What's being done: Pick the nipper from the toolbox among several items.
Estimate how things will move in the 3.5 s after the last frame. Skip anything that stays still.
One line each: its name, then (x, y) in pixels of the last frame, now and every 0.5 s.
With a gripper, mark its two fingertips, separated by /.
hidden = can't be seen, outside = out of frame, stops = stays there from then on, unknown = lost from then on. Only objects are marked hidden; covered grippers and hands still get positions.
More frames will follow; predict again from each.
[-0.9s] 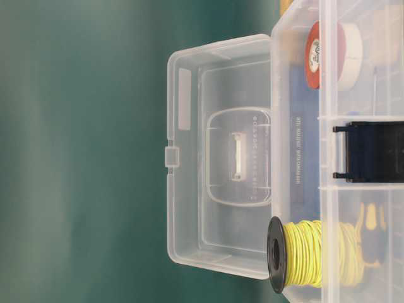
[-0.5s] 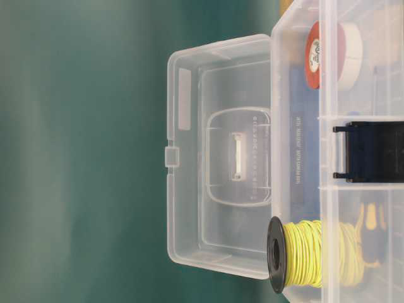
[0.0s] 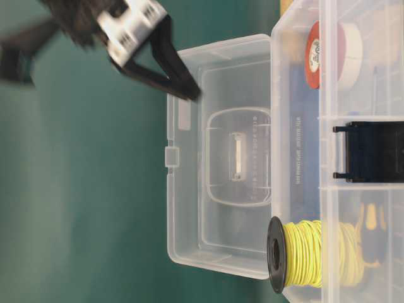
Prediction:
blue-handled nipper: (361, 153) (361, 153) (361, 153) (355, 156) (330, 153) (305, 149) hidden hidden
black robot gripper: (196, 98)/(199, 94) (291, 151)/(293, 147) (364, 158)/(358, 151) (357, 155)/(354, 151) (326, 145)/(322, 136) (296, 135)/(291, 120) outside outside

